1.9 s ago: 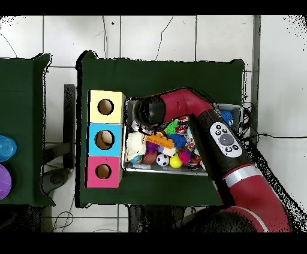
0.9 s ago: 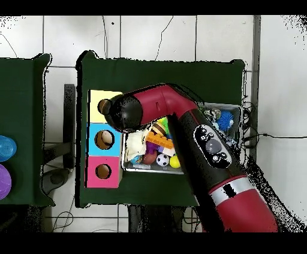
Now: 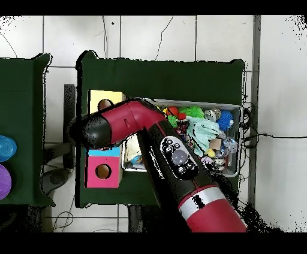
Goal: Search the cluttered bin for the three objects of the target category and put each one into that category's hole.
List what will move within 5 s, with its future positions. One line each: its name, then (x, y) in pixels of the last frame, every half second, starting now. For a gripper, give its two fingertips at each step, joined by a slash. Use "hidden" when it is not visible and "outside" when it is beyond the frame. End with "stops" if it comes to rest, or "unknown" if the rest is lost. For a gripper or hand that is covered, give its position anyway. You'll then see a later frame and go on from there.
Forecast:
gripper: (108, 137)/(109, 135) (115, 140)/(116, 138) (113, 139)/(114, 137) (113, 139)/(113, 138) (109, 140)/(110, 138) (101, 144)/(106, 135) (103, 141)/(108, 132) (139, 133)/(146, 125) (191, 135)/(199, 129) (211, 135)/(220, 130) (216, 133)/(224, 127)

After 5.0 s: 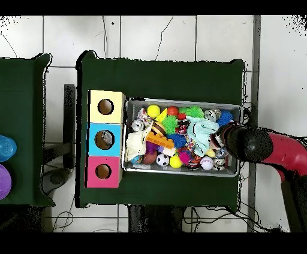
gripper: (215, 133)/(223, 127) (227, 133)/(235, 127) (235, 134)/(243, 128) (230, 136)/(237, 130) (226, 136)/(233, 130) (225, 136)/(232, 130) (229, 141)/(236, 135) (225, 144)/(231, 138) (230, 140)/(230, 140) (230, 140)/(230, 140) (236, 148)/(236, 148)

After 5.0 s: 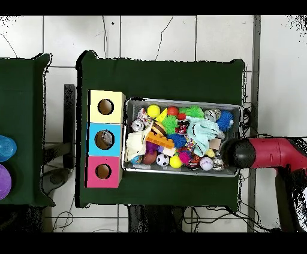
gripper: (236, 149)/(236, 149) (227, 150)/(227, 150) (202, 148)/(202, 148) (161, 140)/(161, 140) (132, 142)/(132, 142) (113, 142)/(113, 142) (105, 139)/(105, 139) (109, 137)/(109, 137) (109, 134)/(109, 134) (103, 136)/(107, 133) (95, 137)/(104, 131)

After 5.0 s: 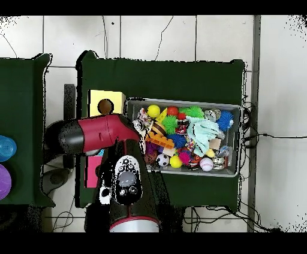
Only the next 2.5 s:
gripper: (96, 137)/(104, 131) (96, 134)/(105, 128) (133, 125)/(142, 121) (188, 131)/(198, 127) (208, 138)/(217, 133) (202, 136)/(209, 130)

